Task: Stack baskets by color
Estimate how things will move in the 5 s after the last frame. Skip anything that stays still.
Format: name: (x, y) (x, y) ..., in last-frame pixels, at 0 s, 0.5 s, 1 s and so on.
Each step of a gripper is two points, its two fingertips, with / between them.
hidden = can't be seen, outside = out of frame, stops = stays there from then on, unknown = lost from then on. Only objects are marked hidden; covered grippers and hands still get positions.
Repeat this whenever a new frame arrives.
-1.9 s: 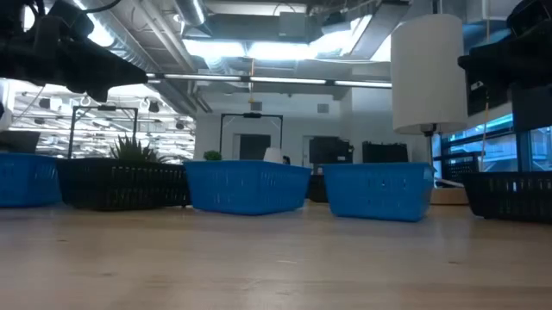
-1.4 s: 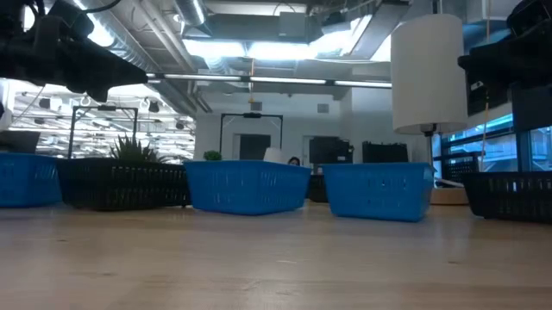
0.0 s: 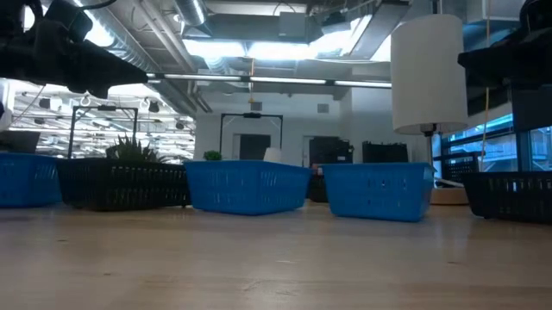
black plastic basket: (126, 183) (126, 183) (126, 183) (126, 183) (126, 183) (126, 183) (126, 183) (127, 183) (127, 183) (129, 181) (136, 170)
blue plastic basket: (26, 180) (26, 180) (26, 180) (26, 180) (26, 180) (26, 180) (26, 180) (26, 180) (26, 179) (26, 177) (27, 169)
robot's left gripper: (147, 74)/(145, 73) (149, 23)/(146, 20) (138, 58)/(139, 53) (117, 47)/(117, 39) (116, 50)/(117, 45) (128, 111)/(135, 103) (151, 158)/(159, 154) (156, 158)/(163, 155) (143, 152)/(149, 151) (139, 174)/(145, 176) (136, 165)/(136, 165)
robot's right gripper: (469, 57)/(459, 59) (463, 4)/(456, 9) outside outside stops

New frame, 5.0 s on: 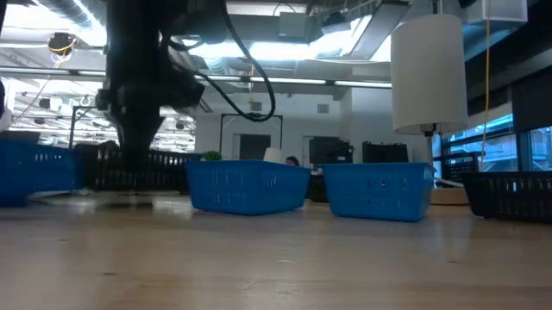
black plastic basket: (136, 170) (228, 88) (309, 92) (343, 130) (339, 157) (337, 166) (339, 178) (340, 186) stops
blue plastic basket: (27, 169) (31, 179) stops
robot's left gripper: (136, 165)/(136, 165) (223, 80)/(223, 80) (300, 90)/(300, 90) (333, 134)/(333, 134) (323, 159)/(323, 159) (324, 158)/(323, 159) (333, 148)/(332, 150) (326, 111)/(326, 111) (298, 49)/(299, 47) (281, 6)/(281, 3) (278, 3)/(278, 0)
robot's right gripper: outside (428, 10)/(428, 15) (436, 4)/(437, 10) (439, 6)/(440, 12) (439, 6)/(440, 12) (439, 6)/(440, 12) (440, 6)/(440, 12) outside/(439, 5) outside (494, 45)/(501, 51) (499, 105)/(506, 107)

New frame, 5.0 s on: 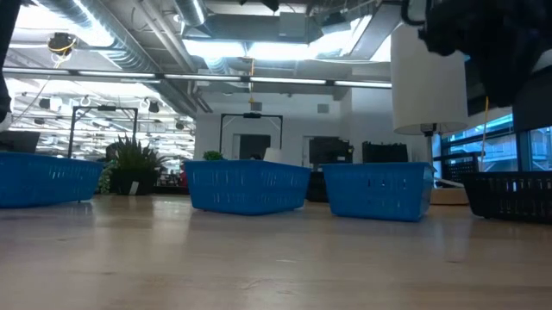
black plastic basket: (340, 186) (340, 186) (340, 186) (340, 186) (340, 186) (340, 186) (340, 186) (344, 186) (351, 186) stops
black plastic basket: (524, 196) (524, 196) (524, 196) (521, 191) (508, 162) (408, 117) (340, 133) (353, 149) (358, 165) (352, 183) (352, 183)
black plastic basket: (340, 189) (340, 189) (340, 189) (340, 189) (340, 189) (340, 189) (340, 189) (344, 189) (351, 189) stops
robot's left gripper: (278, 3)/(278, 0) outside (277, 4)/(277, 2) (276, 5)/(277, 3) (276, 5)/(277, 3) (275, 7)/(276, 5) (274, 9)/(274, 7) (272, 10)/(273, 9) (271, 12)/(272, 10) (228, 32)/(229, 30) (169, 35)/(174, 33)
robot's right gripper: (499, 105)/(506, 107) (487, 132)/(493, 132) (513, 167)/(518, 167) (514, 197)/(518, 197) (500, 169)/(500, 169) (365, 108)/(365, 108) (317, 133)/(317, 133) (343, 151)/(343, 151) (346, 152)/(348, 153) (343, 105)/(346, 108) (361, 17)/(360, 25)

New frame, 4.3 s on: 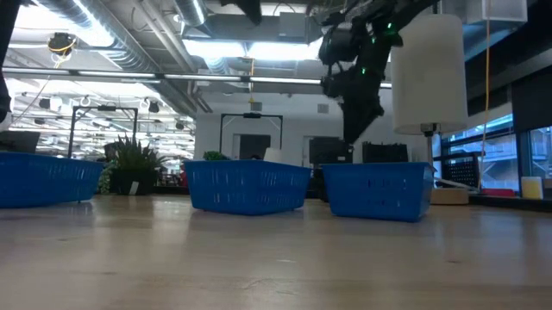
robot's left gripper: (259, 20)/(260, 18) (193, 27)/(197, 24) (114, 66)/(119, 66) (73, 85)/(75, 86) (80, 88)/(84, 90) (63, 128)/(71, 132) (59, 152)/(67, 156) (73, 154)/(82, 158) (63, 161)/(72, 165) (53, 141)/(62, 146) (51, 158)/(60, 162)
robot's right gripper: (346, 141)/(350, 142) (355, 46)/(356, 52) outside outside stops

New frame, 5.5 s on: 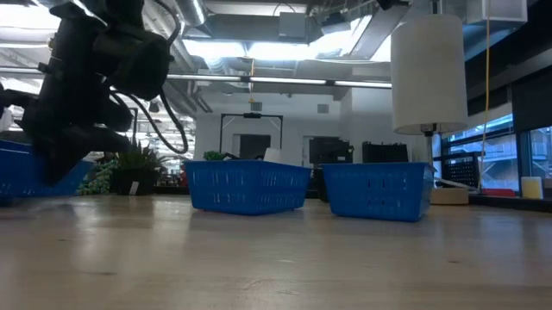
blue plastic basket: (21, 168) (94, 123) (133, 128) (172, 132) (211, 137) (208, 171) (208, 178) stops
blue plastic basket: (248, 187) (248, 187) (238, 187) (228, 186) (218, 186) (208, 185) stops
robot's left gripper: (34, 174)/(41, 179) (127, 134)/(127, 134) (286, 74)/(286, 74) (276, 119)/(276, 119) (243, 138)/(243, 138) (234, 159)/(241, 157) (239, 130)/(246, 126) (225, 63)/(231, 59) (203, 39)/(207, 35) stops
robot's right gripper: outside outside outside outside outside outside outside outside/(367, 5) (356, 61)/(345, 67) (356, 144)/(342, 147) (361, 193)/(347, 194)

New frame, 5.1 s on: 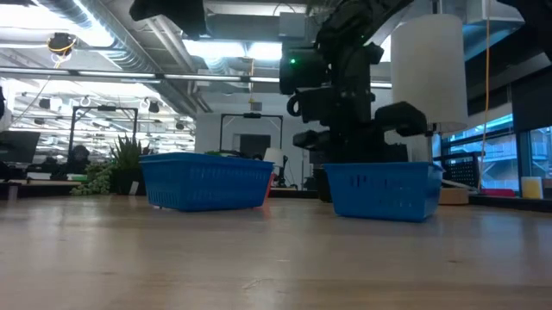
blue plastic basket: (208, 178) (208, 178) (212, 178) (231, 179) (277, 181) (277, 181) (277, 181) (274, 181) (273, 181) stops
blue plastic basket: (206, 185) (206, 185) (210, 185) (231, 186) (277, 188) (277, 188) (277, 188) (274, 188) (273, 188) (271, 187) (268, 187)
blue plastic basket: (384, 191) (307, 122) (254, 93) (249, 122) (282, 138) (279, 155) (279, 155) (277, 156) (275, 156) stops
robot's right gripper: (358, 192)/(348, 193) (314, 128)/(314, 128) (230, 73)/(229, 73) (234, 113)/(234, 113) (264, 129)/(261, 128) (273, 122)/(263, 121) (257, 86)/(248, 89) (245, 128)/(237, 131) (246, 108)/(239, 113) (253, 133)/(247, 135) (258, 134)/(258, 134)

